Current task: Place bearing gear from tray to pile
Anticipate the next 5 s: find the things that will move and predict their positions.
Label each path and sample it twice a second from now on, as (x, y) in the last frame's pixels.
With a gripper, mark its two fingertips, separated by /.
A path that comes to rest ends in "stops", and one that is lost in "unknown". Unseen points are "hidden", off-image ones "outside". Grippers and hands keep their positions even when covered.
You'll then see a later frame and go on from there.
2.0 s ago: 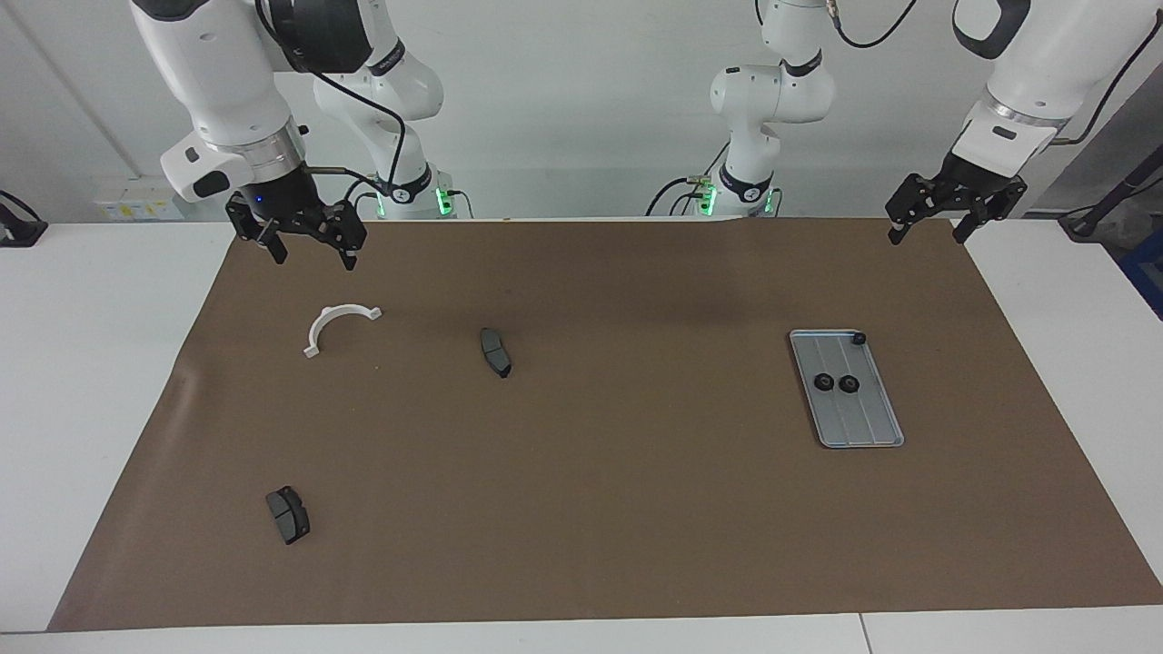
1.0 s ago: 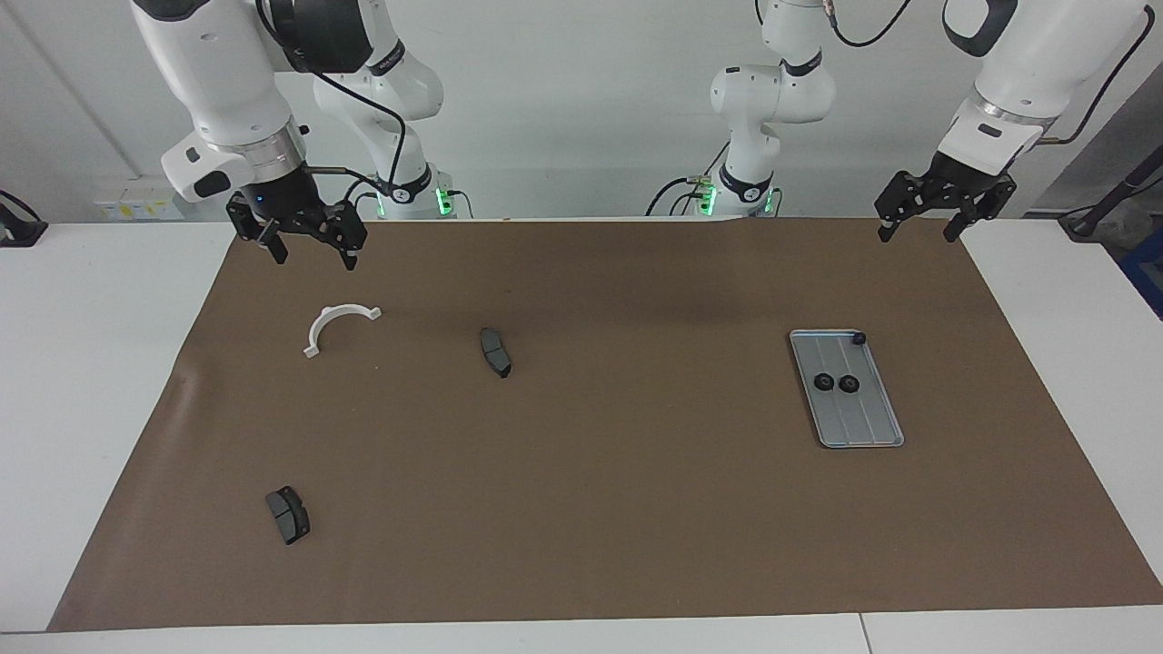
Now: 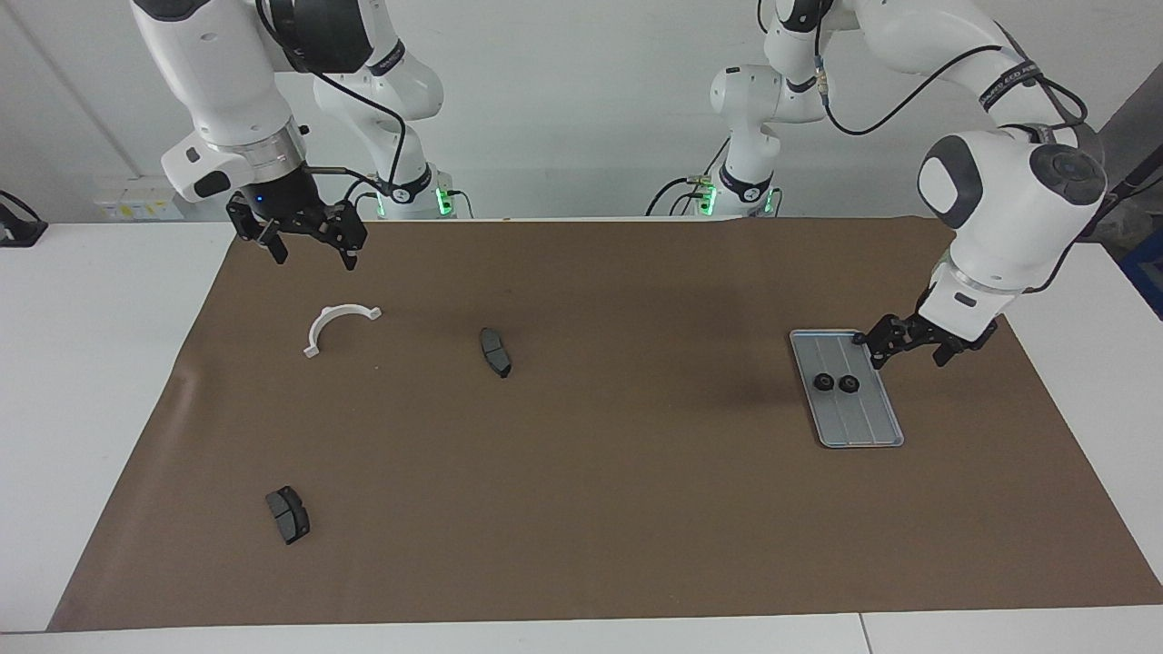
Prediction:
black bearing gear: (849, 383) (849, 383) (849, 383) (849, 383) (849, 383) (849, 383) (852, 386) (725, 385) (666, 376) (621, 369) (618, 374)
robot's left gripper: (879, 362)/(938, 358) (854, 405)/(907, 401) (842, 392)/(889, 388) (842, 390)/(876, 387) (843, 391)/(869, 389) (847, 391)/(864, 389) (853, 392)/(870, 391) (728, 396)/(745, 392) (646, 376)/(663, 373) (614, 374)/(636, 371) (635, 392)/(684, 384)
robot's right gripper: (284, 259)/(348, 265) (284, 259)/(348, 265) (284, 259)/(348, 265) (283, 259)/(347, 265) (282, 259)/(346, 265) (281, 259)/(346, 265) (281, 259)/(345, 265) (281, 259)/(345, 265) (281, 259)/(346, 265) (287, 264)/(352, 270) (343, 293)/(407, 296)

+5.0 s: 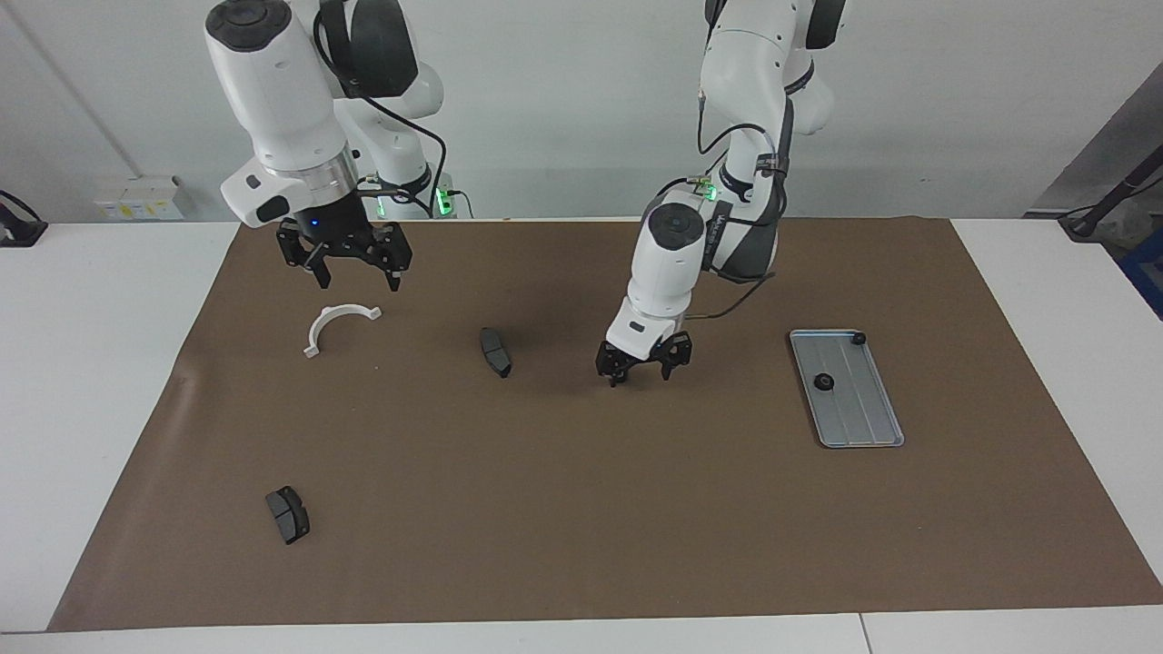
black bearing gear: (618, 374) (618, 374) (618, 374) (618, 374) (618, 374) (618, 374) (618, 374) (619, 375) (598, 384) (524, 399) (420, 407)
robot's left gripper: (637, 393)/(687, 385) (786, 365)/(839, 359) (860, 319)/(916, 319) (869, 315)/(927, 315) (870, 314)/(928, 314) (869, 314)/(927, 314) (874, 312)/(932, 312) (886, 284)/(947, 284) (886, 287)/(947, 287) stops
robot's right gripper: (345, 294)/(408, 297) (452, 334)/(511, 334) (544, 355)/(597, 356) (594, 380)/(644, 379) (591, 378)/(639, 377) (597, 375)/(637, 374) (603, 381)/(638, 379) (611, 380)/(629, 379) (597, 388)/(615, 388) (481, 414)/(501, 415) (408, 411)/(428, 410)

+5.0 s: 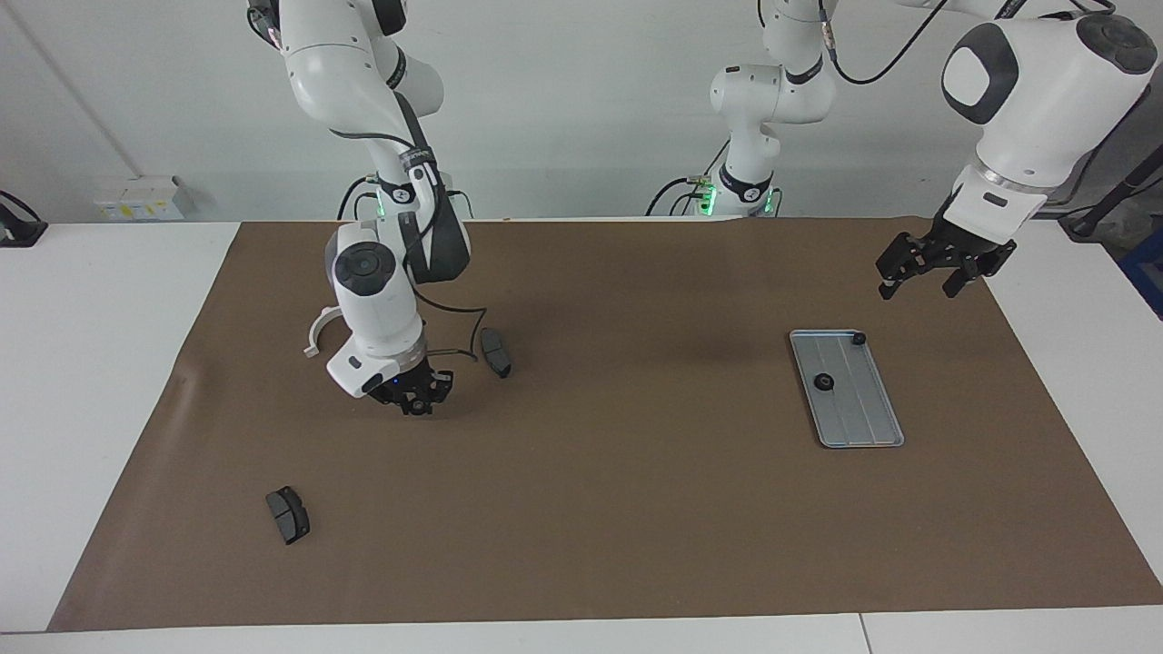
black bearing gear: (418, 407) (364, 405) (347, 403) stops
robot's left gripper: (888, 294)/(948, 292) (889, 296)/(949, 293) (890, 296)/(949, 293) (890, 296)/(950, 293) (891, 296)/(951, 293) (892, 296)/(951, 293) (890, 298)/(949, 295) (872, 335)/(927, 331) (840, 374)/(879, 370) (825, 397)/(857, 393) (823, 396)/(852, 392)
robot's right gripper: (407, 411)/(427, 410) (356, 408)/(376, 407) (335, 408)/(356, 405) (313, 405)/(366, 399) (290, 372)/(347, 370) (266, 339)/(329, 338) (242, 314)/(309, 314) (242, 297)/(308, 298) (242, 296)/(309, 298) (250, 292)/(315, 296) (266, 289)/(330, 292)

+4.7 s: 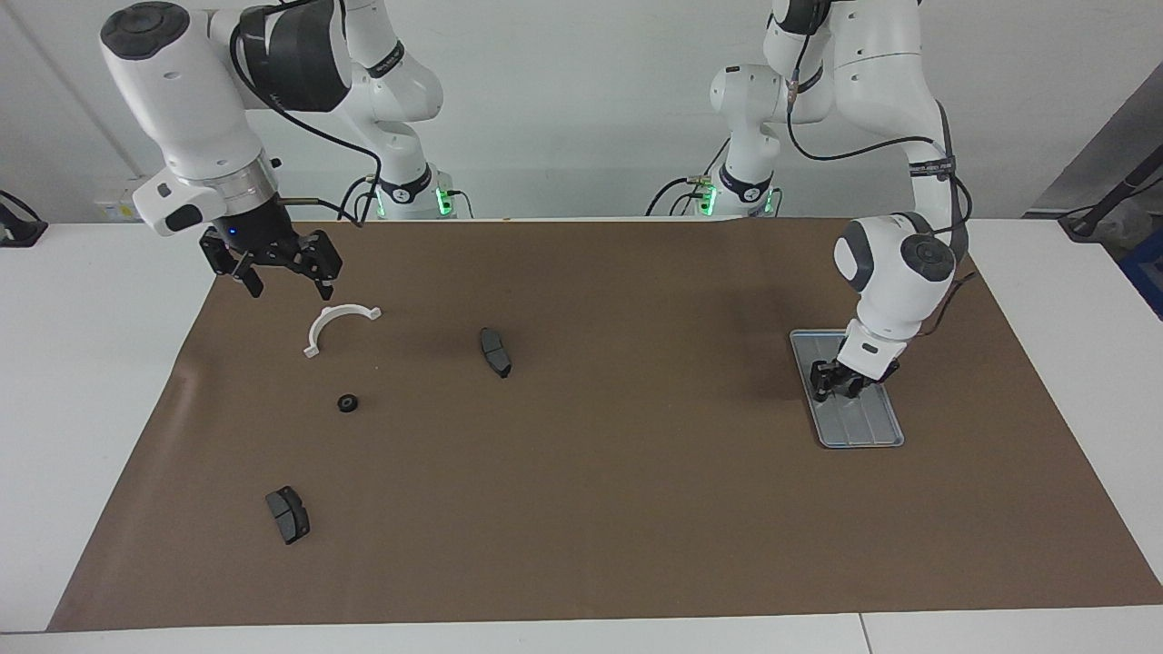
black bearing gear: (823, 381) (823, 381) (823, 381) (823, 381) (821, 382) (816, 386) (733, 377) (616, 362) (600, 363) stops
robot's left gripper: (823, 397)/(852, 393) (822, 395)/(851, 390) (811, 383)/(840, 379) (813, 387)/(840, 383) (818, 387)/(835, 385) (825, 393)/(842, 390) (676, 382)/(693, 377) (595, 364)/(612, 360) (607, 386)/(653, 374) (793, 366)/(842, 356) (832, 354)/(879, 348)
robot's right gripper: (262, 291)/(327, 295) (267, 288)/(331, 291) (273, 288)/(337, 290) (275, 286)/(339, 288) (275, 286)/(339, 288) (276, 286)/(340, 289) (276, 286)/(340, 289) (276, 286)/(340, 289) (276, 289)/(340, 292) (366, 310)/(426, 314) (496, 336)/(549, 339)

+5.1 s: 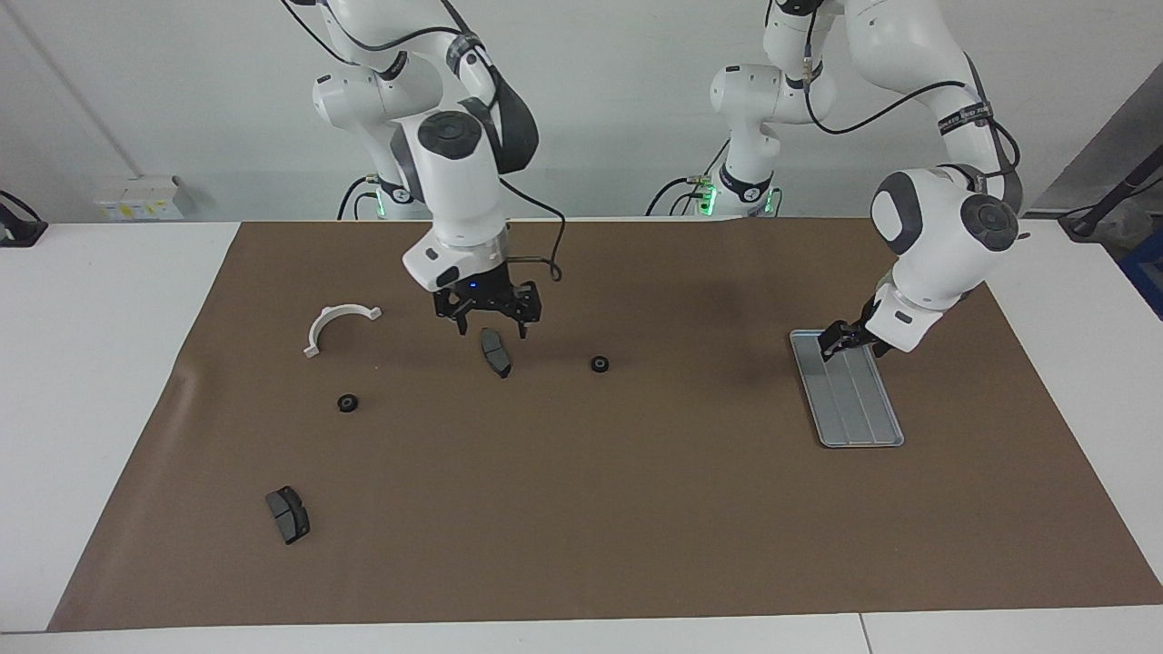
black bearing gear: (600, 363) (600, 363) (600, 363) (600, 363) (603, 365) (585, 374) (476, 363) (430, 363) stops
small black bearing gear: (858, 338) (858, 338) (858, 338) (858, 338) (858, 338) (858, 338) (858, 338) (858, 338) (861, 341) (741, 357) (645, 360)
robot's left gripper: (834, 350)/(878, 345) (850, 343)/(884, 332) (845, 349)/(876, 337) (849, 346)/(878, 335) (848, 344)/(873, 335) (850, 343)/(870, 335) (852, 342)/(867, 336) (854, 341)/(866, 337) (856, 351)/(868, 346) (736, 364)/(748, 361) (637, 361)/(649, 360)
robot's right gripper: (507, 338)/(560, 341) (553, 351)/(602, 353) (580, 363)/(627, 363) (587, 368)/(622, 368) (595, 369)/(613, 369) (577, 377)/(596, 378) (466, 367)/(486, 369) (419, 367)/(438, 368) (409, 359)/(448, 361) (397, 361)/(448, 364) (377, 365)/(432, 370)

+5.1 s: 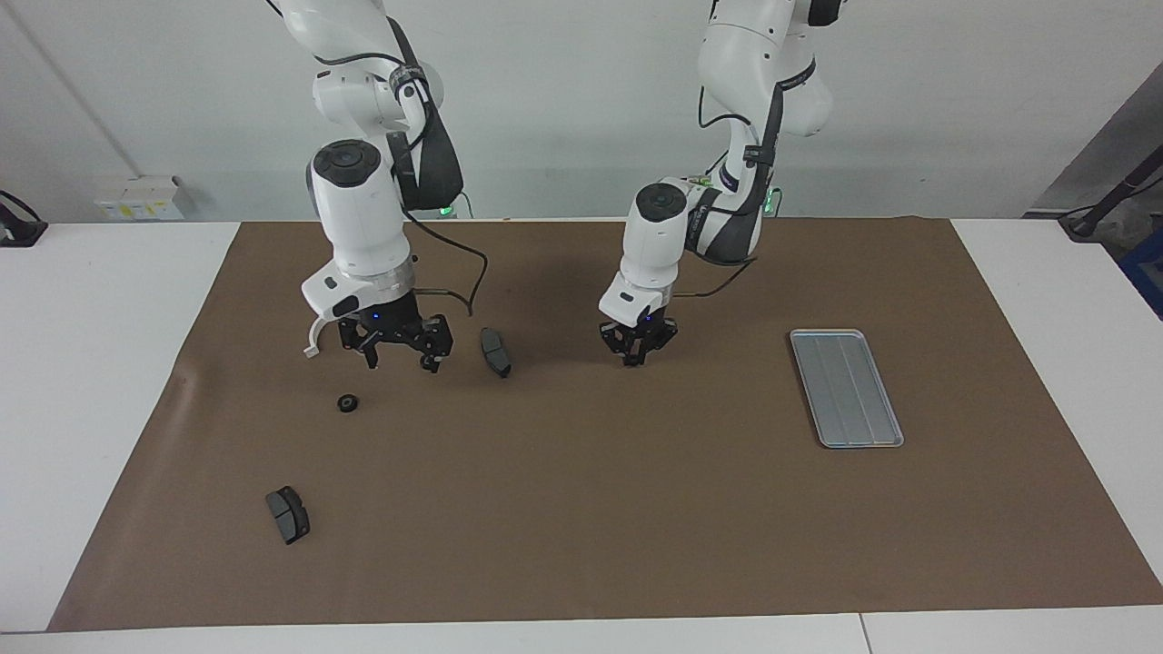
small black bearing gear: (631, 360) (629, 363) (629, 363) (629, 363) (629, 363) (629, 363) (629, 363) (629, 364) (628, 369) (606, 381) (494, 414)
robot's left gripper: (626, 363)/(638, 362) (625, 373)/(667, 367) (748, 337)/(803, 331) (860, 298)/(919, 298) (904, 239)/(970, 243) (893, 263)/(954, 262) (884, 267)/(945, 266) (871, 269)/(932, 269) (878, 282)/(937, 278) (873, 280)/(933, 276) (870, 274)/(928, 270)
robot's right gripper: (375, 365)/(431, 369) (370, 350)/(429, 355) (469, 335)/(527, 337) (564, 342)/(617, 347) (599, 358)/(649, 362) (613, 365)/(656, 366) (613, 368)/(646, 369) (619, 371)/(640, 371) (623, 372)/(635, 372) (565, 397)/(577, 398) (445, 427)/(458, 427)

